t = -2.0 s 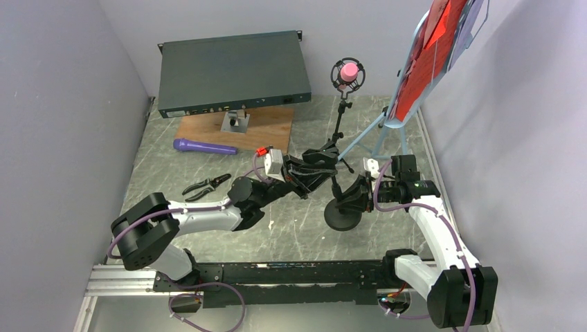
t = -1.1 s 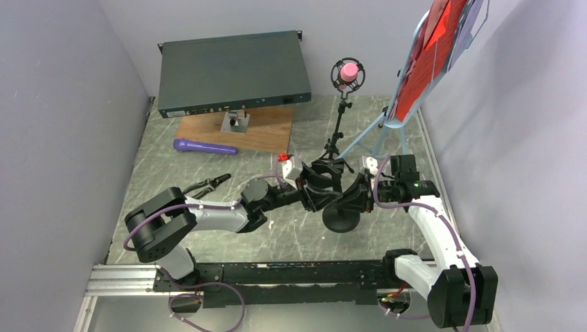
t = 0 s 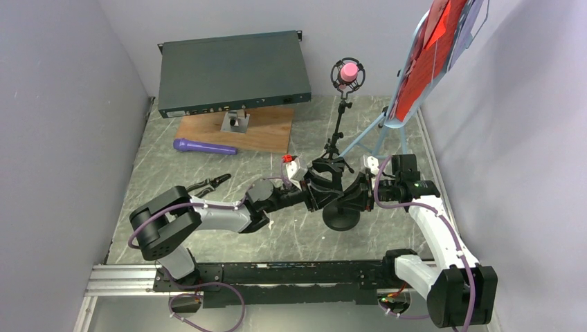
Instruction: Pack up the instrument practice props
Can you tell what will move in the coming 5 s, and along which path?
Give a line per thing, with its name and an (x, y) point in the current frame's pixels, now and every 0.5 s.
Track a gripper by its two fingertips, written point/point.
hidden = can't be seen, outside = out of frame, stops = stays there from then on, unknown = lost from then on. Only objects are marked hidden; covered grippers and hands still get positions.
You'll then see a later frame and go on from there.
black round-base microphone stand: (338, 195) (333, 196) (294, 186) (253, 172) (210, 163) (178, 157) (164, 157) stops
robot's left gripper: (341, 185)/(343, 192) (337, 189)/(338, 192) (313, 187)/(315, 190) (262, 163)/(266, 165) (196, 152)/(201, 151) (170, 150)/(174, 148) (147, 154)/(165, 141) (150, 159)/(168, 140) (181, 172)/(197, 155) (245, 170)/(260, 169) (299, 133)/(315, 145)
robot's right gripper: (335, 203)/(335, 199) (335, 206)/(335, 195) (335, 212)/(335, 190) (336, 213)/(335, 190) (336, 214)/(335, 190) (336, 214)/(335, 190) stops

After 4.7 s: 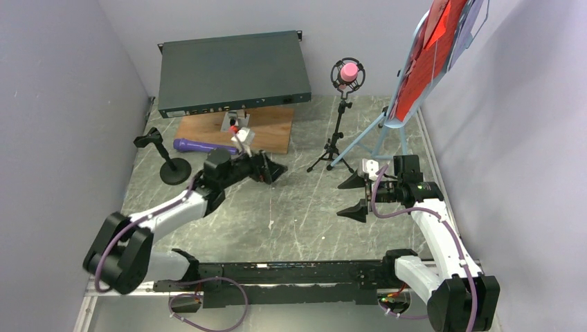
black tripod microphone stand with shock mount: (338, 117) (338, 117) (338, 117) (337, 116) (331, 111) (322, 110) (314, 116) (304, 134) (300, 161) (311, 174) (317, 167)
pink microphone: (348, 76) (348, 76) (348, 76) (347, 74) (343, 71) (339, 78) (328, 83) (313, 94) (308, 114) (321, 129) (326, 127)
robot's left gripper: (270, 159)/(286, 167) (316, 128)/(330, 140) (331, 120)/(342, 132) (342, 120)/(343, 121) (336, 115)/(336, 115) (329, 115)/(329, 116) (320, 123)/(321, 123) (307, 137)/(307, 137) (307, 171)/(307, 171) (318, 178)/(319, 179) (323, 173)/(324, 173)

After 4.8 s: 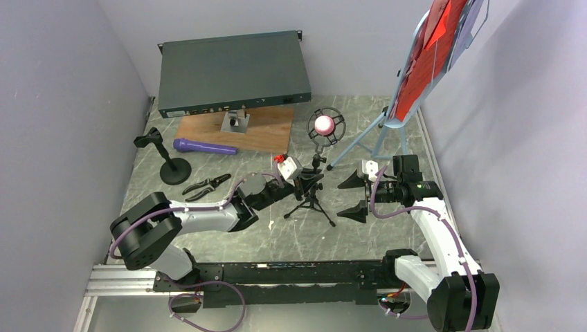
pink microphone: (324, 126) (330, 128) (330, 128) (330, 128) (331, 127) (331, 127) (330, 127) (326, 122) (316, 116) (295, 116) (267, 123)
robot's left gripper: (322, 173)/(323, 173) (320, 166)/(328, 177) (303, 157)/(319, 180) (300, 131)/(318, 161) (324, 123)/(338, 153) (330, 112)/(344, 139) (335, 120)/(341, 131) (332, 110)/(340, 126) (317, 99)/(326, 117) (286, 91)/(297, 109) (259, 98)/(273, 105)

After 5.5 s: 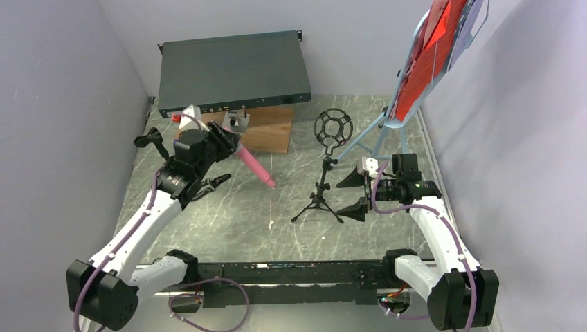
pink microphone: (245, 158) (230, 171) (223, 163) (219, 159) stops
robot's left gripper: (229, 140)/(238, 135) (205, 166)/(209, 156) (197, 160)/(199, 150) (193, 162)/(195, 152) (193, 166)/(197, 147) (203, 163)/(212, 144) (247, 169)/(259, 164) (290, 182)/(302, 199) (310, 180)/(320, 201) (320, 180)/(327, 195) (324, 187)/(325, 189)

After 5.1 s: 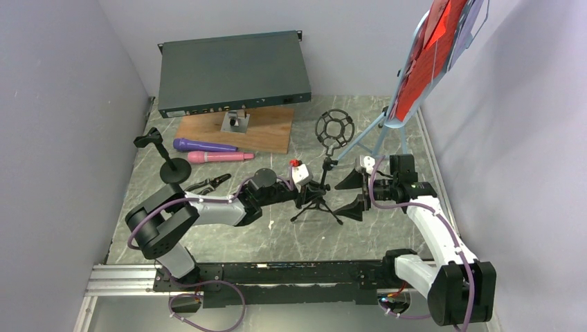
black tripod microphone stand with shock mount: (325, 167) (329, 181) (328, 179) (327, 176) (328, 178) (328, 180) (325, 175) (322, 171) (324, 172) (327, 175) (327, 180)
robot's left gripper: (325, 189)/(326, 191) (326, 202)/(327, 205) (328, 196)/(328, 199) (328, 197)/(329, 200) (329, 200)/(329, 203) (329, 200)/(329, 203) (331, 202)/(331, 204) (328, 196)/(329, 197) stops
robot's right gripper: (334, 211)/(335, 188) (332, 207)/(332, 191) (330, 210)/(329, 196) (330, 211)/(329, 198) (331, 208)/(330, 194) (331, 202)/(331, 200) (334, 204)/(334, 201) (335, 212)/(334, 194) (333, 207)/(330, 190) (332, 205)/(330, 193) (331, 200)/(331, 197)

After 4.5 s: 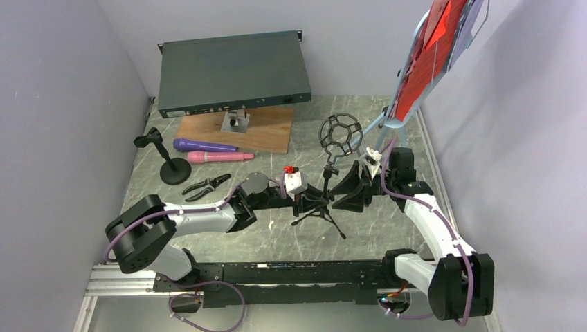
black tripod microphone stand with shock mount: (327, 175) (327, 180) (326, 185) (324, 185) (322, 182) (320, 191) (309, 181) (254, 173) (224, 165) (208, 161) (203, 164)
robot's left gripper: (328, 197)/(329, 200) (329, 197)/(329, 201) (329, 204)/(330, 206) (327, 199)/(328, 201) (325, 197)/(326, 200) (326, 199)/(327, 202) (317, 188)/(318, 191) (257, 169)/(260, 171) (227, 160)/(231, 161) (214, 156)/(217, 156) (201, 157)/(218, 157)

